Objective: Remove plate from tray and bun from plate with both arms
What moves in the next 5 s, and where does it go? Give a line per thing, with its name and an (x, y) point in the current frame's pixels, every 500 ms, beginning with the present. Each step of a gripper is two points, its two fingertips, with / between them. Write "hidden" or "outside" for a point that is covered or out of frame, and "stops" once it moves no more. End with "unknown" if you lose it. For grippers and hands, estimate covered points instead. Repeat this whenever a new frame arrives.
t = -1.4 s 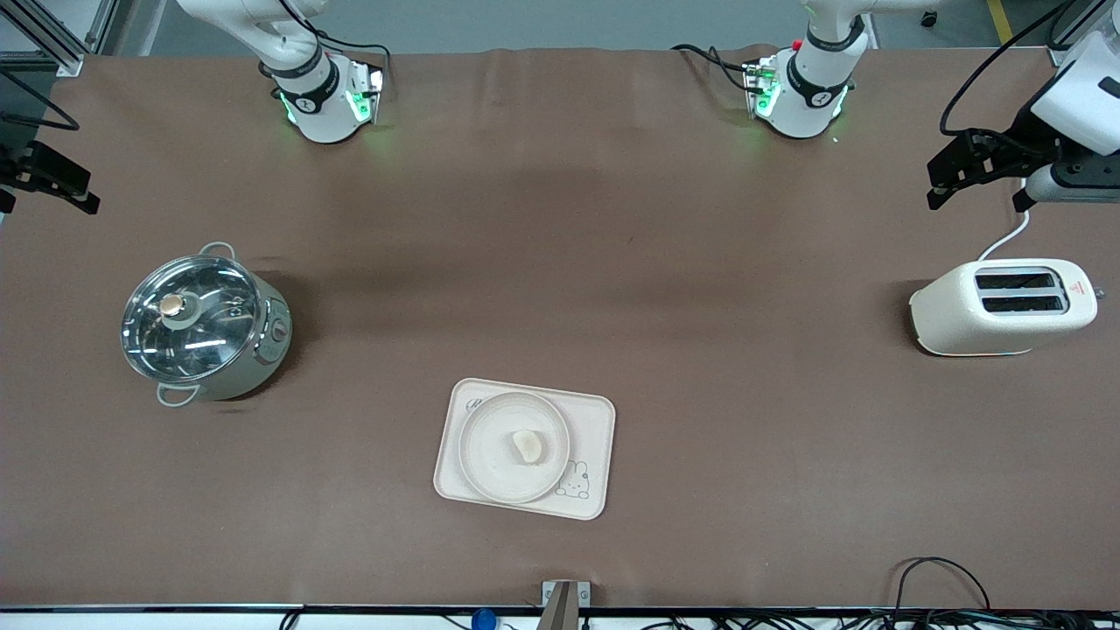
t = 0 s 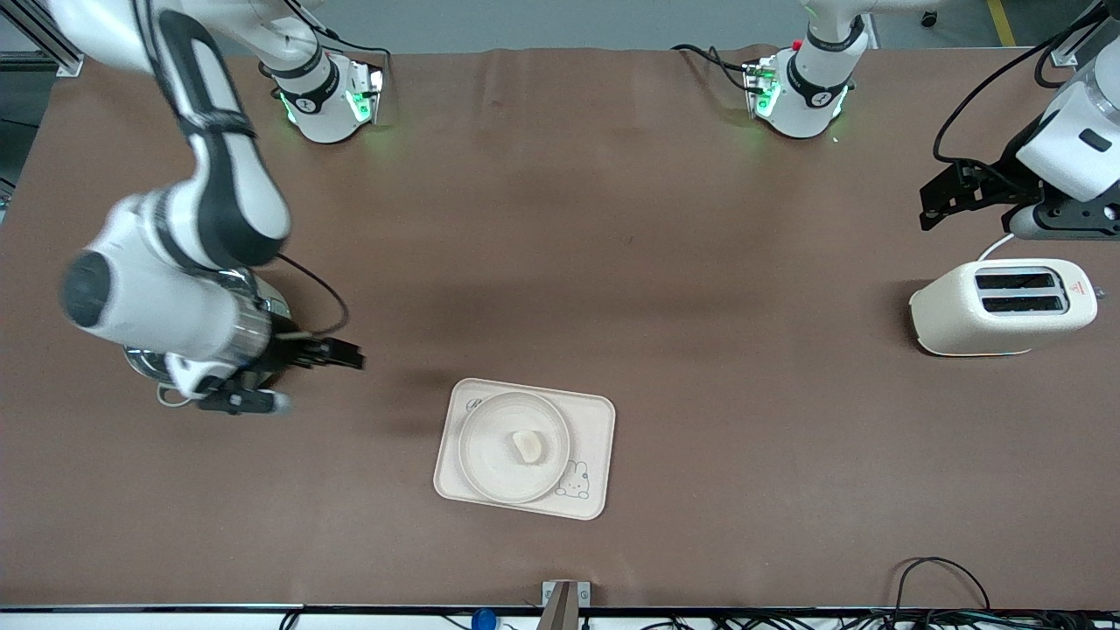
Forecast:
round cream plate: (515, 446) (515, 446) (516, 447) (515, 446) (519, 444) (528, 412) (539, 360) (547, 324) stops
small pale bun: (527, 446) (527, 446) (529, 447) (527, 445) (528, 442) (539, 408) (552, 355) (560, 322) (561, 323) hidden hidden
robot's left gripper: (927, 224)/(1002, 225) (928, 224)/(1003, 225) (928, 224)/(1003, 225) (927, 224)/(1002, 225) (923, 224)/(998, 225) (920, 225)/(995, 227) (917, 227)/(992, 229) (854, 263)/(922, 259) (670, 329)/(725, 317) (566, 341)/(609, 318) (542, 334)/(576, 307)
robot's right gripper: (311, 362)/(359, 363) (414, 405)/(457, 410) (437, 424)/(469, 428) (457, 436)/(471, 438) (463, 440)/(468, 441) (481, 415)/(485, 416) (479, 346)/(483, 346) (496, 325)/(500, 325) (495, 328)/(511, 327) (452, 318)/(496, 315) (300, 323)/(353, 323)

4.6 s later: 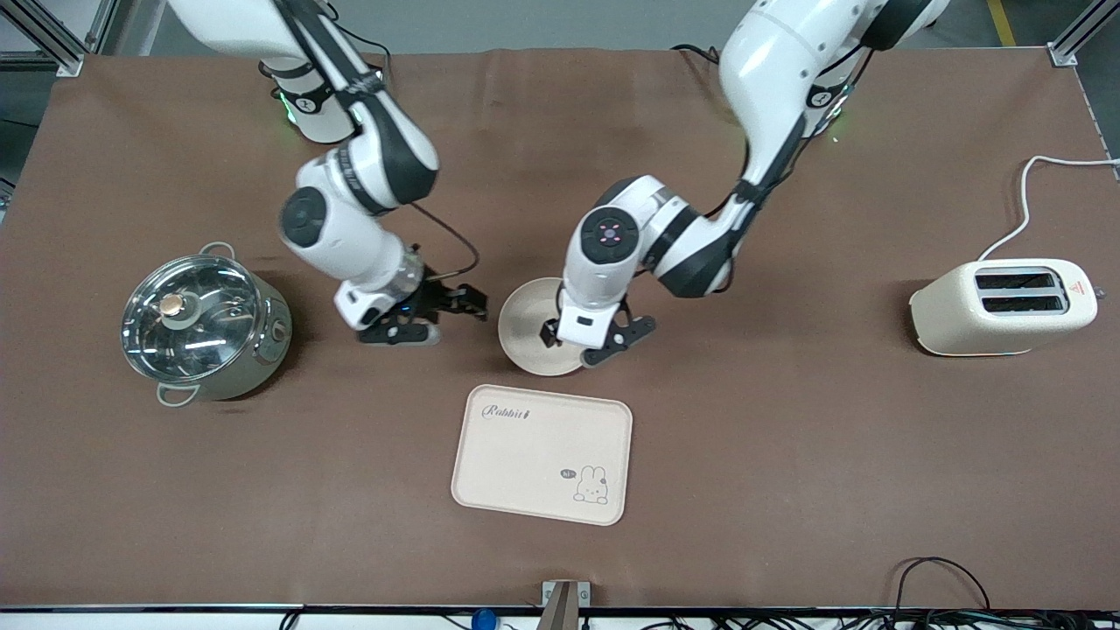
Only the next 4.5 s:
robot's left gripper: (557, 341)/(599, 317) (542, 333)/(575, 306) (550, 327)/(570, 309) (560, 339)/(571, 329) (684, 399)/(696, 386) (779, 422)/(792, 409) (785, 431)/(813, 402) (832, 430)/(879, 398) (929, 313)/(1003, 307) (958, 217)/(1038, 219)
robot's right gripper: (438, 319)/(483, 317) (280, 320)/(334, 319) (115, 272)/(176, 273) (9, 230)/(83, 233) (13, 224)/(87, 228) (16, 224)/(90, 228) (33, 227)/(110, 228) stops

